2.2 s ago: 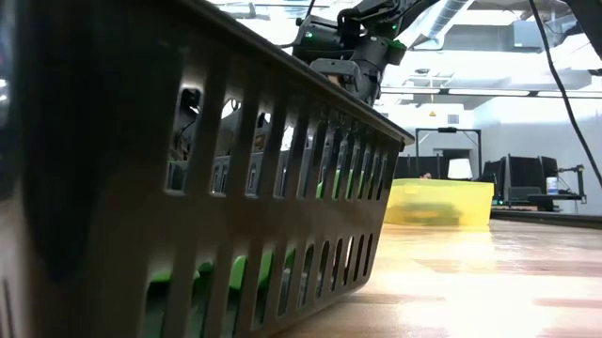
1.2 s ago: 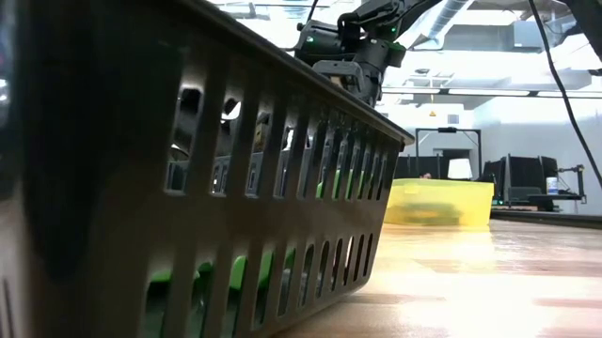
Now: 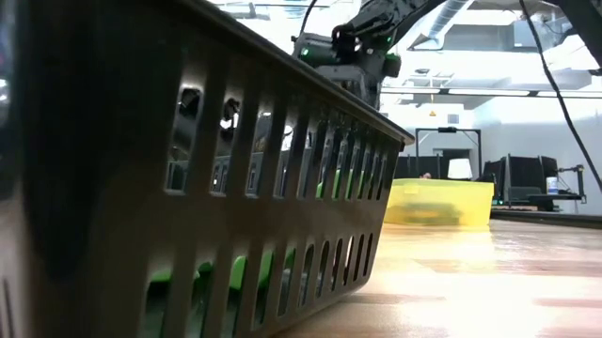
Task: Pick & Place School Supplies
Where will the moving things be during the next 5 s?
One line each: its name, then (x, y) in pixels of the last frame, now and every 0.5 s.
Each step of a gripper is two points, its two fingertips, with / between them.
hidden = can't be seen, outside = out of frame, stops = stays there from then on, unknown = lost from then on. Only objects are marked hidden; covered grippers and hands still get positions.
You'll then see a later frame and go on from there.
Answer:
left gripper: (256, 192)/(243, 192) (256, 197)/(243, 197) (254, 205)/(241, 205) (254, 207)/(241, 207) (254, 207)/(241, 207) (254, 207)/(241, 207) (249, 203)/(236, 203) (243, 196)/(230, 196) (240, 190)/(226, 190) (241, 196)/(226, 196) (243, 203)/(226, 203)
right gripper: (326, 178)/(339, 181) (322, 188)/(334, 191) (322, 201)/(334, 203) (324, 207)/(337, 210) (325, 210)/(341, 213) (321, 202)/(343, 206) (310, 171)/(334, 177) (301, 135)/(325, 146) (306, 132)/(339, 151) (306, 171)/(346, 196) (298, 195)/(337, 221)

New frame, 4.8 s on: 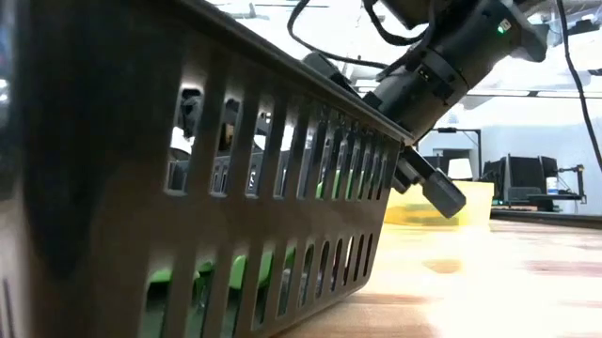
right gripper: (293, 197)/(331, 223) (306, 191)/(346, 218) (337, 188)/(376, 211) (343, 207)/(381, 230) (318, 222)/(348, 244) (304, 224)/(332, 244) (293, 225)/(314, 242) (286, 225)/(301, 238) (272, 215)/(285, 228) (256, 206)/(268, 220) (274, 220)/(287, 232)

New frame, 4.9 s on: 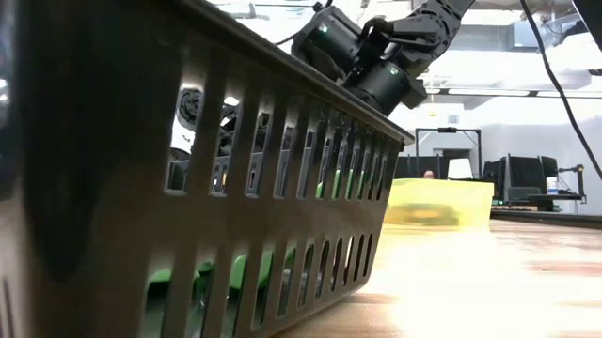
left gripper: (245, 207)/(228, 207) (245, 207)/(228, 207) (245, 207)/(228, 207) (245, 207)/(228, 207) (230, 197)/(214, 197) outside outside outside outside outside outside
right gripper: (277, 223)/(291, 235) (259, 208)/(271, 221) (268, 219)/(281, 230) (277, 230)/(291, 239) (221, 192)/(235, 202) (136, 164)/(150, 172) (124, 179)/(138, 185) (111, 193)/(125, 199) (103, 204)/(118, 209) (118, 212)/(132, 217) (135, 219)/(151, 223)

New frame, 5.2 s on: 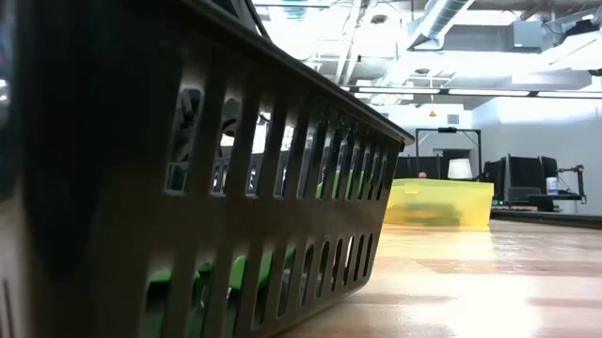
right gripper: (141, 221)/(158, 225) (145, 225)/(163, 229) (144, 225)/(165, 230) (142, 225)/(165, 230) (129, 223)/(153, 228) (97, 218)/(124, 223) (88, 221)/(114, 225) (93, 228)/(117, 233) (98, 219)/(118, 223) (99, 163)/(121, 168) (114, 116)/(141, 121)

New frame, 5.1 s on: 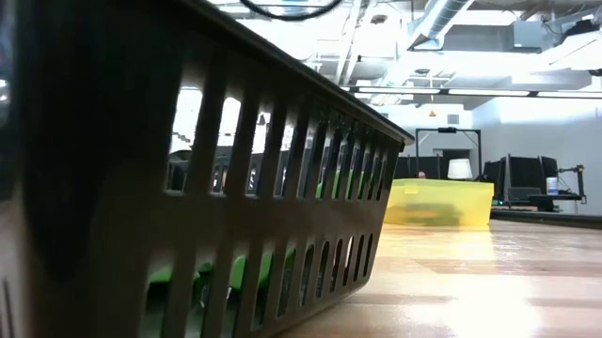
green school supply item: hidden (213, 177) (213, 192) (213, 205) stops
right gripper: (118, 108)/(146, 113) (193, 174)/(235, 164) (212, 123)/(257, 112) outside outside outside outside (468, 47)/(468, 66) (483, 79)/(478, 96) (550, 76)/(557, 88) outside

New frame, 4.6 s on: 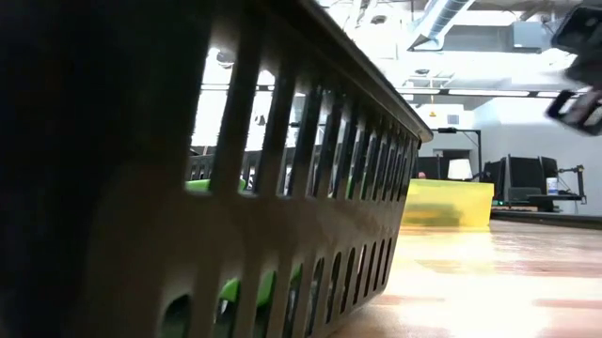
right gripper: (566, 73)/(576, 84) outside outside outside outside outside (519, 52)/(549, 40) (503, 60)/(527, 49) stops

